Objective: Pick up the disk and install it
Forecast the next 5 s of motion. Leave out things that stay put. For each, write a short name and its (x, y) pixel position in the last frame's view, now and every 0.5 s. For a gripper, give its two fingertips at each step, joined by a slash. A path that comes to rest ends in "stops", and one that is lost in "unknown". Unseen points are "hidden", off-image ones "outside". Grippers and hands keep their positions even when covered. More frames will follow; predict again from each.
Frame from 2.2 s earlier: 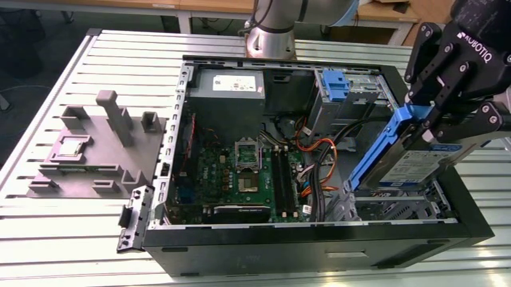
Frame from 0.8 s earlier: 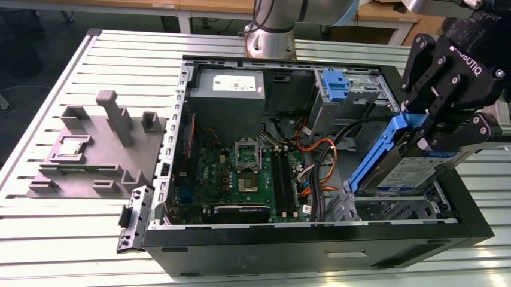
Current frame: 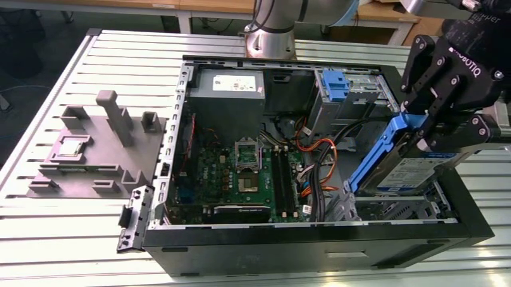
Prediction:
hard disk in blue caddy: (411, 157) (396, 175) (381, 193) (378, 197) stops
gripper: (399, 134)/(408, 153) (398, 132)/(409, 156) (395, 139)/(404, 159) (394, 150)/(397, 157) (392, 158)/(392, 158) (389, 162)/(389, 162) (386, 166)/(386, 166) (383, 170)/(383, 170) stops

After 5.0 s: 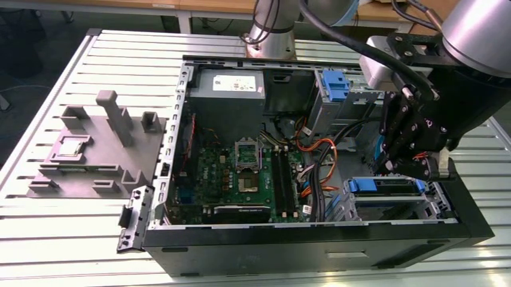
gripper: (382, 171)/(382, 171) (385, 171)/(385, 171) (387, 171)/(387, 171) (388, 169)/(388, 169) (388, 169)/(388, 169) (393, 169)/(393, 169) (400, 168)/(400, 168) (407, 166)/(407, 166) (412, 164)/(412, 164) (417, 164)/(417, 164) (417, 164)/(417, 164)

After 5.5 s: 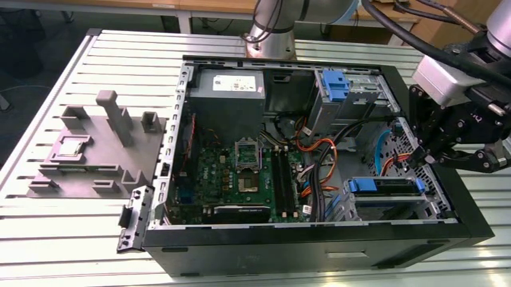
gripper: (418, 164)/(418, 164) (418, 164)/(418, 164) (418, 164)/(418, 164) (418, 161)/(418, 161) (419, 161)/(419, 161) (419, 161)/(419, 161) (419, 161)/(419, 161) (420, 161)/(420, 161) (424, 157)/(424, 158) (425, 152)/(425, 152) (426, 150)/(426, 150)

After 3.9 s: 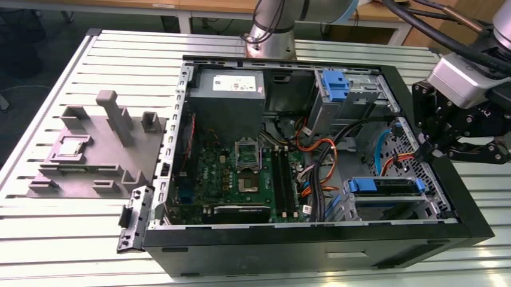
gripper: (424, 158)/(424, 158) (425, 153)/(425, 154) (425, 150)/(426, 150) (428, 150)/(428, 150) (428, 150)/(428, 150) (427, 147)/(427, 147) (426, 146)/(426, 146) (425, 146)/(425, 146) (426, 146)/(426, 146) (424, 145)/(429, 148) (424, 143)/(432, 149)

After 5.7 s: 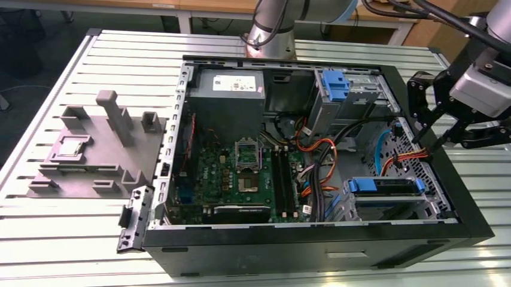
gripper: (422, 142)/(432, 149) (421, 142)/(436, 150) (423, 143)/(438, 151) (421, 144)/(437, 151) (421, 144)/(437, 151) (422, 144)/(438, 151) (423, 146)/(440, 152) stops

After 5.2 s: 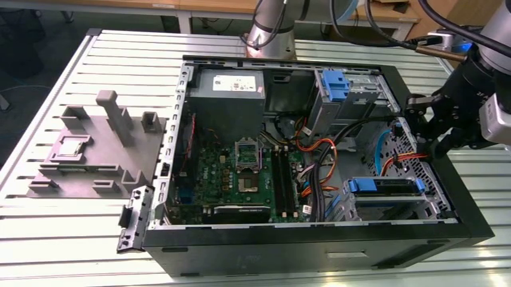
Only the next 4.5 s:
gripper: (424, 151)/(440, 155) (425, 152)/(441, 156) (431, 154)/(436, 155) (432, 153)/(438, 154) (433, 153)/(438, 154) (427, 153)/(433, 154) (422, 154)/(428, 155) (424, 155)/(429, 157) stops

